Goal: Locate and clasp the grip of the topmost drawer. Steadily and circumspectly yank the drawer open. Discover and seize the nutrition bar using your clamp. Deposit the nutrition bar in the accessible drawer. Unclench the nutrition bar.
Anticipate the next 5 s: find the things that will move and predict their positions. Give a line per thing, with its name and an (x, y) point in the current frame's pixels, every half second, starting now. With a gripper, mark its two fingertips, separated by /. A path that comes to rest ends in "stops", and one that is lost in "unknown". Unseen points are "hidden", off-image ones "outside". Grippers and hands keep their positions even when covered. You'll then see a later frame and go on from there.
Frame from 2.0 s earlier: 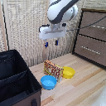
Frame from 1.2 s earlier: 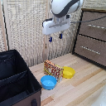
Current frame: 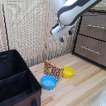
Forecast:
brown fabric drawer with metal handle: (94, 25) (94, 25) (94, 25) (94, 25) (94, 25) (94, 25) (94, 25) (94, 25) (94, 25) (94, 25) (92, 27)
gripper: (70, 34)/(63, 40) (71, 30)/(64, 37) (73, 28)/(67, 36) (76, 27)/(70, 35) (81, 23)/(76, 33) (90, 20)/(85, 30) (96, 20)/(92, 30) (100, 20)/(96, 30) (101, 25)/(99, 30) (99, 26)/(99, 28) (94, 28)/(93, 30)

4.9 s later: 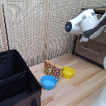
brown fabric drawer with metal handle: (93, 27) (90, 29) (89, 30) stops
gripper: (95, 28)/(95, 29) (88, 31)/(87, 32) (86, 32)/(85, 36) (82, 31)/(79, 41) (76, 29)/(74, 39) (76, 30)/(74, 40) (78, 33)/(74, 43) (77, 37)/(72, 46) (73, 42)/(68, 50) (68, 46)/(63, 54) (63, 48)/(58, 56)

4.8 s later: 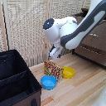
yellow granola bars box: (53, 71) (53, 71) (53, 71) (53, 71) (53, 71) (53, 71) (53, 71) (54, 69) (55, 61) (56, 47) (56, 32)
gripper: (65, 48)/(60, 55) (61, 49)/(56, 56) (58, 52)/(53, 57) (58, 55)/(51, 60) (55, 57)/(48, 62) (55, 65)/(48, 69) (53, 65)/(48, 68) (51, 66)/(49, 67) (53, 57)/(51, 59) (52, 44)/(51, 45) (52, 29)/(50, 31)

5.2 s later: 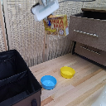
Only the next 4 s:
yellow granola bars box: (56, 25) (63, 10) (74, 0) (84, 0) (94, 0) (101, 0) hidden hidden hidden
gripper: (52, 23)/(50, 24) (60, 6)/(57, 8) outside outside outside outside outside outside unknown

